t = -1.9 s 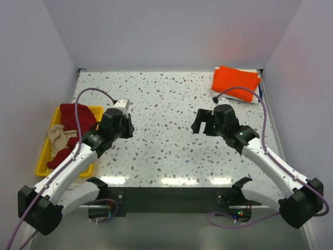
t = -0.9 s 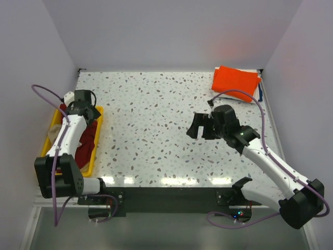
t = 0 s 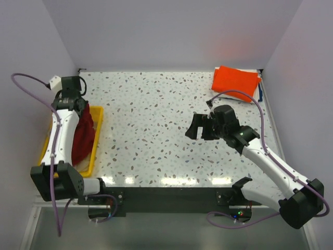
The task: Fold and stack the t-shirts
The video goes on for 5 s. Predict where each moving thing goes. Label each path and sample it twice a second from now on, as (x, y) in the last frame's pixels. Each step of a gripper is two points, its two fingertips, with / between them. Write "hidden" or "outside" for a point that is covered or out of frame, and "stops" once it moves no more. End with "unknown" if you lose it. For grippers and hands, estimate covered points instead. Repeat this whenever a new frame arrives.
dark red t-shirt: (78, 131) (74, 112) (118, 74) (160, 105) (178, 119) (178, 119) (179, 120) (182, 121) (184, 121) stops
robot's left gripper: (78, 108)/(78, 108) (62, 62)/(62, 62) (102, 20)/(102, 20) (181, 79)/(184, 79) (137, 100)/(144, 97) (122, 115)/(129, 111) (124, 118)/(130, 114) (132, 124)/(138, 120) (147, 134)/(154, 132) (142, 128)/(151, 125) (137, 120)/(145, 118)
robot's right gripper: (186, 134)/(201, 134) (184, 134)/(199, 134) (185, 132)/(200, 131) (190, 130)/(206, 129) (177, 134)/(191, 133) (148, 124)/(160, 121) (152, 124)/(158, 123) (173, 114)/(173, 114) (218, 110)/(218, 110) (225, 112)/(225, 112) (228, 113)/(228, 113)

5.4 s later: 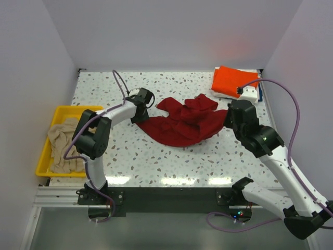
dark red t-shirt: (184, 122) (184, 123) (184, 123) (181, 120) (177, 113) (168, 110) (162, 109) (168, 72) (174, 72) (173, 101) (173, 104)
robot's left gripper: (136, 121)/(143, 119) (134, 125)/(141, 123) (134, 127)/(141, 125) (137, 123)/(137, 123) (117, 97)/(117, 97) (74, 58)/(74, 58) (106, 48)/(106, 48) (90, 12)/(90, 12) (100, 75)/(100, 75) (114, 135)/(114, 135) (112, 134)/(112, 134)
robot's right gripper: (228, 114)/(228, 114) (227, 115)/(227, 115) (227, 115)/(227, 115) (227, 116)/(227, 116) (223, 102)/(223, 102) (269, 82)/(269, 82) (229, 48)/(229, 48) (227, 3)/(227, 3) (234, 73)/(234, 73) (220, 142)/(230, 149) (218, 135)/(227, 139)

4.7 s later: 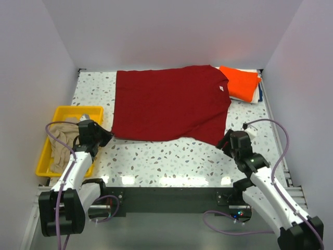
dark red t-shirt: (173, 104) (173, 104) (173, 104) (173, 103) (173, 104) (172, 109) (171, 113) (171, 117) (172, 120) (172, 119) (174, 123)
robot's left gripper: (113, 134)/(113, 134) (112, 133)/(112, 133) (112, 132)/(112, 132) (111, 132)/(111, 132) (107, 135)/(107, 135) (101, 138)/(101, 138) (100, 133)/(100, 133) (104, 135)/(104, 135) (113, 139)/(113, 139) (112, 135)/(112, 135) (110, 138)/(110, 138)
robot's right gripper: (219, 143)/(229, 149) (224, 135)/(233, 141) (224, 138)/(228, 142) (227, 138)/(227, 138) (240, 133)/(240, 133) (247, 137)/(247, 137) (241, 133)/(241, 133) (230, 144)/(230, 144) (226, 144)/(226, 144) (222, 143)/(222, 143) (227, 147)/(234, 149)

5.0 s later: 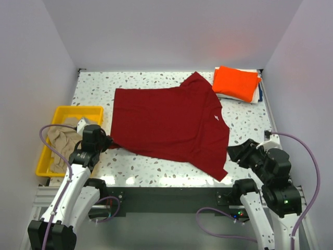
robot's left gripper: (110, 138)/(110, 138) (110, 139)/(110, 139) (111, 139)/(111, 139) (111, 139)/(111, 139) (111, 141)/(111, 141) (113, 145)/(113, 145) (113, 144)/(113, 144) (113, 143)/(113, 143) (112, 143)/(112, 143) (113, 152)/(113, 152) (115, 154)/(115, 154)
robot's right gripper: (227, 147)/(234, 149) (226, 139)/(232, 143) (229, 133)/(234, 137) (228, 130)/(229, 131) (239, 131)/(239, 131) (239, 132)/(244, 137) (234, 144)/(240, 150) (227, 158)/(231, 162) (228, 161)/(228, 161) (234, 157)/(234, 157) (233, 158)/(234, 158)

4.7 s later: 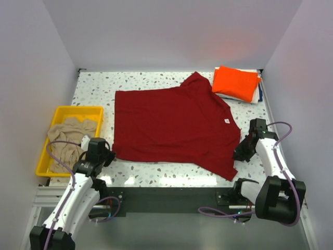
dark red t-shirt: (178, 126) (178, 122) (171, 104) (171, 93) (170, 61) (171, 68) (170, 89) (164, 96) (168, 106) (167, 112) (167, 114)
robot's left gripper: (114, 154)/(114, 154) (111, 145)/(111, 145) (91, 102)/(91, 102) (81, 60)/(81, 60) (88, 16)/(88, 16) (83, 32)/(83, 32) (104, 111)/(104, 111) (105, 118)/(105, 118) (105, 137)/(105, 137) (103, 145)/(103, 145) (104, 143)/(104, 143)
robot's right gripper: (234, 158)/(234, 158) (237, 147)/(238, 147) (257, 94)/(258, 94) (257, 53)/(257, 53) (239, 7)/(239, 7) (241, 23)/(241, 23) (220, 108)/(220, 108) (209, 110)/(209, 110) (227, 131)/(227, 132) (229, 143)/(230, 143) (223, 102)/(229, 107)

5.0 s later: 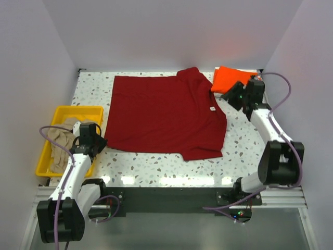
orange-topped stack of folded t-shirts: (236, 84) (236, 84) (239, 84) (241, 83) stops
robot's right gripper: (222, 96)/(228, 101) (213, 81)/(218, 86) (221, 79)/(225, 85) (224, 78)/(228, 84) (223, 78)/(229, 85) (218, 134)/(225, 140) (221, 154)/(226, 157) (219, 153)/(224, 156) (220, 153)/(222, 155) (226, 148)/(226, 148) (232, 153)/(232, 153)

